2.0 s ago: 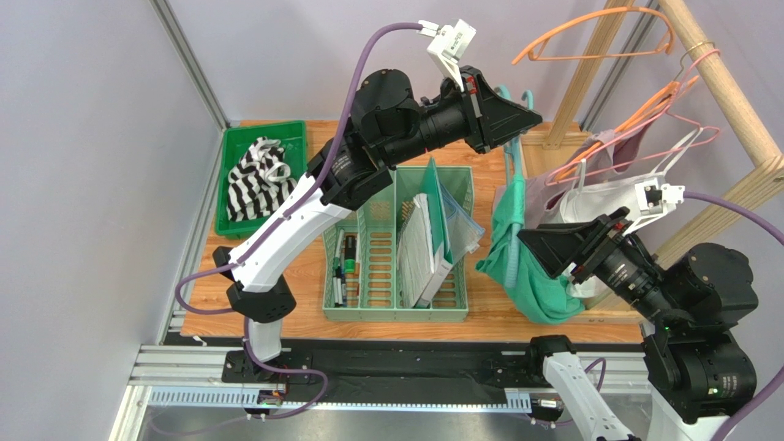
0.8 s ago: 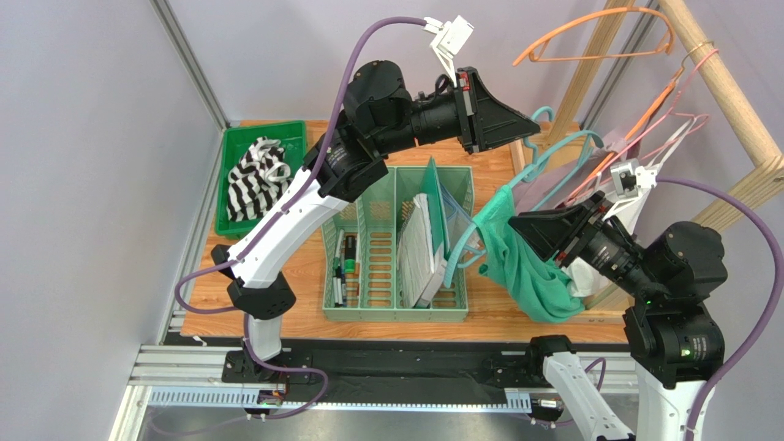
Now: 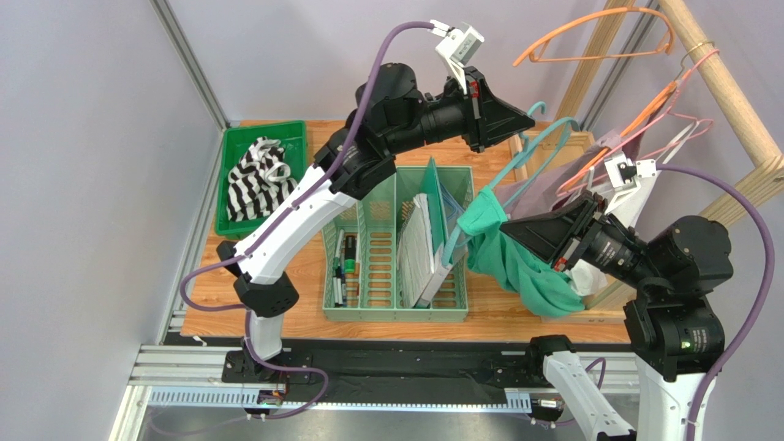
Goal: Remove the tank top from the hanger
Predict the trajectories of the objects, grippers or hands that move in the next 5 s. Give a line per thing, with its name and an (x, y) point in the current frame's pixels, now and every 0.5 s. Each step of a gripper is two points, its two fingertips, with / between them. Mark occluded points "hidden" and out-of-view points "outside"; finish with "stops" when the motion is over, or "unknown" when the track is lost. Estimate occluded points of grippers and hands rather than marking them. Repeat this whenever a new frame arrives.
green tank top: (518, 260) (517, 282) (524, 288) (531, 279) (527, 294) stops
teal hanger: (512, 183) (514, 170) (505, 152) (441, 169) (439, 191) (434, 194) (427, 191) (418, 187) (457, 201) (508, 193) (528, 105)
robot's left gripper: (533, 119)/(533, 119) (540, 106)/(540, 106) (525, 84)/(525, 84) (433, 95)/(433, 95) (452, 128)/(452, 128) (452, 129)/(452, 129) (425, 110)/(425, 110) (422, 121)/(422, 121) (377, 136)/(403, 151) (320, 179)/(332, 194) (286, 190)/(295, 205)
robot's right gripper: (502, 222)/(502, 222) (491, 248)/(491, 248) (536, 242)/(536, 242) (558, 227)/(558, 227) (526, 218)/(558, 228) (471, 239)/(484, 235) (406, 222)/(422, 221) (384, 229)/(386, 228) (424, 257)/(424, 257) (452, 232)/(452, 232) (459, 116)/(459, 116)

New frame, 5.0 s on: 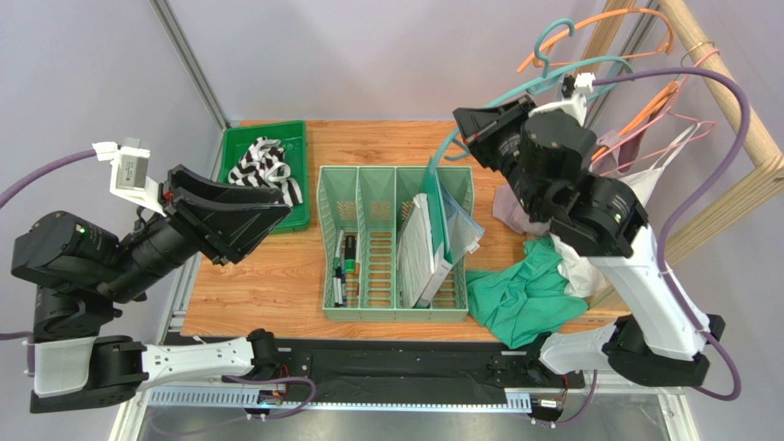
teal hanger: (529, 96) (539, 69) (557, 35) (576, 48) (569, 69) (566, 86) (564, 88) (563, 90) (552, 96) (529, 104) (527, 101)
robot's left gripper: (284, 190)/(293, 205) (283, 191)/(294, 205) (324, 184)/(340, 197) (350, 148)/(374, 165) (454, 116)/(480, 134) (487, 107)/(508, 123) (499, 117)/(506, 122) (505, 124)/(512, 128) (509, 127)/(513, 130) (505, 130)/(509, 132) (505, 135)/(508, 136)
robot's right gripper: (460, 111)/(460, 111) (483, 62)/(483, 62) (518, 10)/(518, 10) (547, 15)/(547, 15) (526, 57)/(526, 57) (517, 85)/(517, 85) (516, 87)/(516, 87) (516, 91)/(516, 91) (513, 91)/(514, 99) (503, 109)/(507, 120) (502, 117)/(510, 134)

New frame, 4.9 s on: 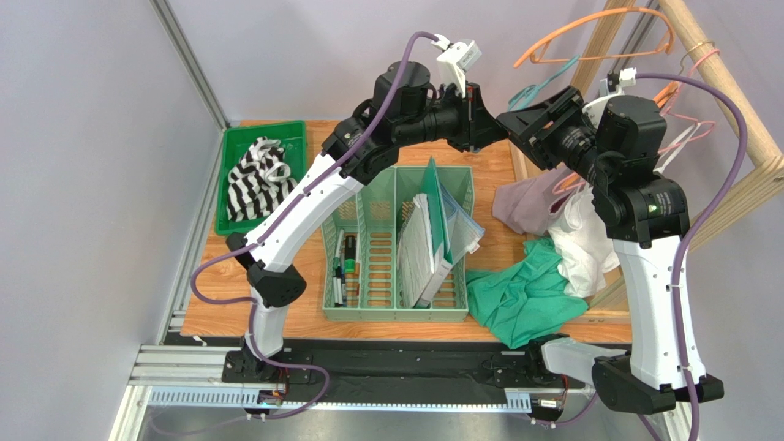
teal hanger: (527, 103) (529, 95) (545, 82) (556, 107) (597, 83) (609, 67) (618, 66) (619, 67) (621, 72) stops
robot's left gripper: (506, 132)/(509, 133) (507, 138)/(510, 139) (496, 133)/(505, 137) (452, 113)/(464, 120) (432, 148)/(443, 155) (416, 172)/(426, 179) (416, 179)/(426, 186) (450, 216)/(462, 238) (497, 279)/(506, 311) (523, 310)/(530, 335) (513, 309)/(525, 336)
robot's right gripper: (502, 115)/(509, 131) (500, 113)/(504, 122) (515, 104)/(515, 104) (523, 130)/(523, 130) (572, 105)/(572, 105) (562, 89)/(562, 90) (589, 76)/(589, 76) (567, 75)/(577, 95) (559, 107)/(587, 141) (607, 177)/(637, 203) (609, 182)/(636, 205)

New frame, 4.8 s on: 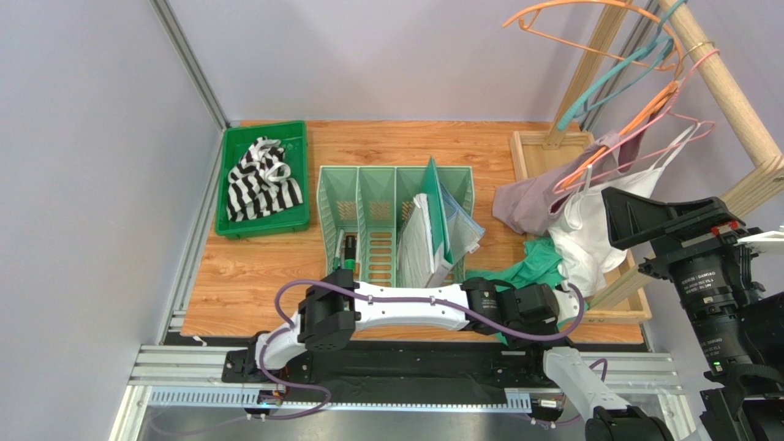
green tank top: (526, 294) (526, 294) (523, 293) (519, 290) (488, 253) (421, 218) (352, 196) (299, 192) (302, 208) (311, 208) (349, 193)
robot's left gripper: (516, 312)/(526, 337) (509, 305)/(521, 329) (512, 317)/(512, 317) (537, 272)/(537, 272) (484, 166)/(484, 166) (381, 55)/(381, 55) outside (217, 27)/(217, 27) (235, 35)/(235, 35) (230, 64)/(230, 64) (279, 194)/(286, 199)
robot's right gripper: (612, 181)/(640, 205) (611, 184)/(638, 205) (625, 183)/(650, 205) (655, 193)/(675, 218) (622, 180)/(648, 209) (601, 170)/(628, 198) (507, 175)/(530, 186) (381, 233)/(400, 208) (337, 304)/(346, 258) (312, 233)/(313, 232) (357, 129)/(357, 129)

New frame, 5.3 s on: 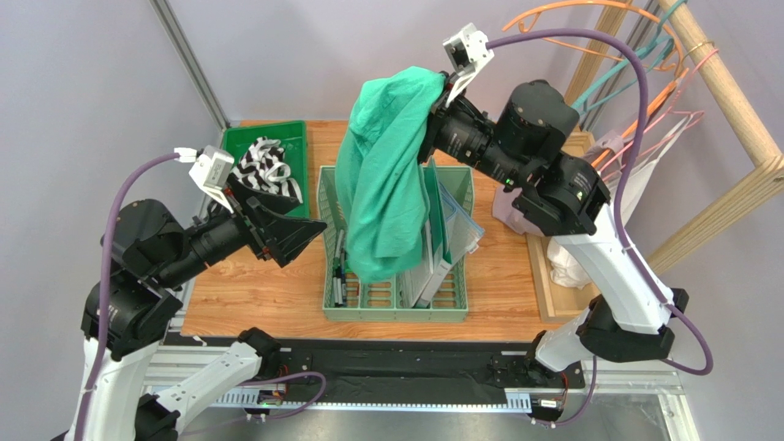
green tank top: (386, 172) (384, 201) (386, 189) (355, 185) (270, 157) (272, 133) (271, 159) (258, 163) (266, 180) (274, 184) (280, 184)
black and white striped garment: (261, 181) (261, 181) (261, 181) (261, 181) (261, 181) (261, 181) (261, 181) (261, 181) hidden (255, 184) (238, 158)
robot's left gripper: (299, 199)/(324, 220) (336, 164)/(354, 192) (386, 179)/(388, 190) (339, 164)/(340, 165) (258, 89)/(260, 88) (238, 82)/(240, 82) (238, 125)/(239, 124) (219, 123)/(220, 122) (238, 152)/(239, 151) (271, 157)/(278, 153) (238, 161)/(263, 137)
robot's right gripper: (368, 116)/(368, 116) (352, 143)/(352, 143) (342, 133)/(342, 133) (373, 181)/(387, 165) (402, 187)/(427, 167) (452, 188)/(477, 167) (433, 184)/(465, 164) (434, 184)/(466, 164) (434, 185)/(466, 166) (436, 186)/(467, 170) (421, 197)/(453, 187)

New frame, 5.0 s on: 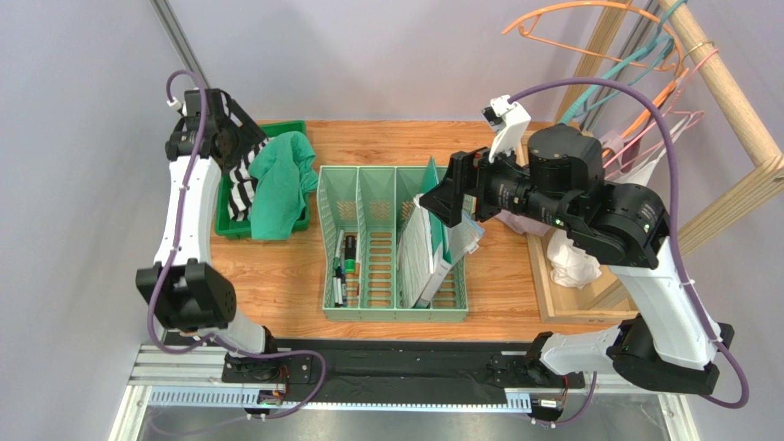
pink wire hanger: (643, 138) (643, 138) (643, 138) (643, 138) (643, 138) (643, 138) (643, 138) (645, 140) (653, 136) (664, 130) (670, 132)
black and white striped garment: (238, 157) (247, 175) (249, 178) (249, 178) hidden (249, 178) stops
robot's left gripper: (238, 161)/(263, 137) (290, 180)/(290, 180) (266, 188)/(273, 180) (304, 159)/(318, 151) (392, 179)/(404, 185) (363, 197)/(371, 212) (355, 210)/(363, 230) (363, 208)/(373, 227) (366, 209)/(375, 228) (373, 210)/(382, 227) (390, 209)/(397, 222)
robot's right gripper: (421, 197)/(453, 187) (421, 203)/(454, 196) (436, 194)/(472, 191) (467, 150)/(511, 160) (612, 121)/(637, 148) (597, 128)/(609, 139) (609, 144)/(622, 156) (614, 158)/(625, 168) (619, 166)/(619, 166) (643, 163)/(643, 163) (643, 194)/(643, 194)

